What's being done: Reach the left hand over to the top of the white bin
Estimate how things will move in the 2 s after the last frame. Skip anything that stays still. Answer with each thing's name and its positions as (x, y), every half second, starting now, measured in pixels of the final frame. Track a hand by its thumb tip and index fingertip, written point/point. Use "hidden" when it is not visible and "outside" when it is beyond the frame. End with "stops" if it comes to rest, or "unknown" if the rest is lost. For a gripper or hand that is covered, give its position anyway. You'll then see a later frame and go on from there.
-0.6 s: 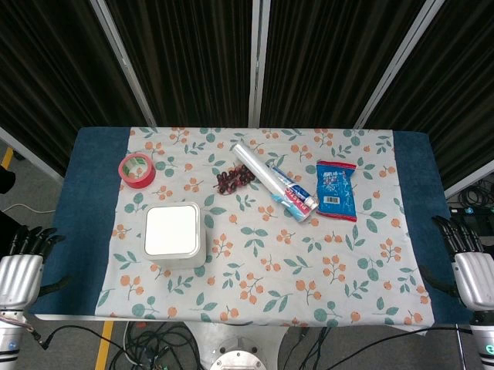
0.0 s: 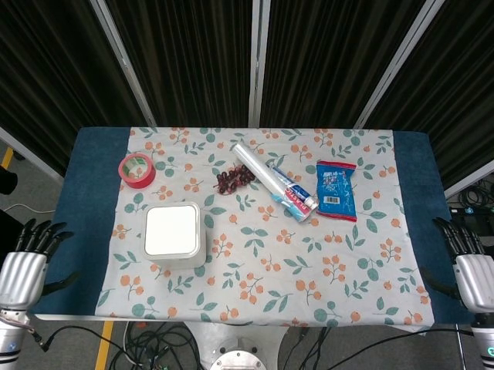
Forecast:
left robot hand: (78, 274)/(73, 234) (135, 278)/(150, 242) (155, 273)/(178, 237) (159, 274)/(183, 240) (126, 258)/(135, 219)

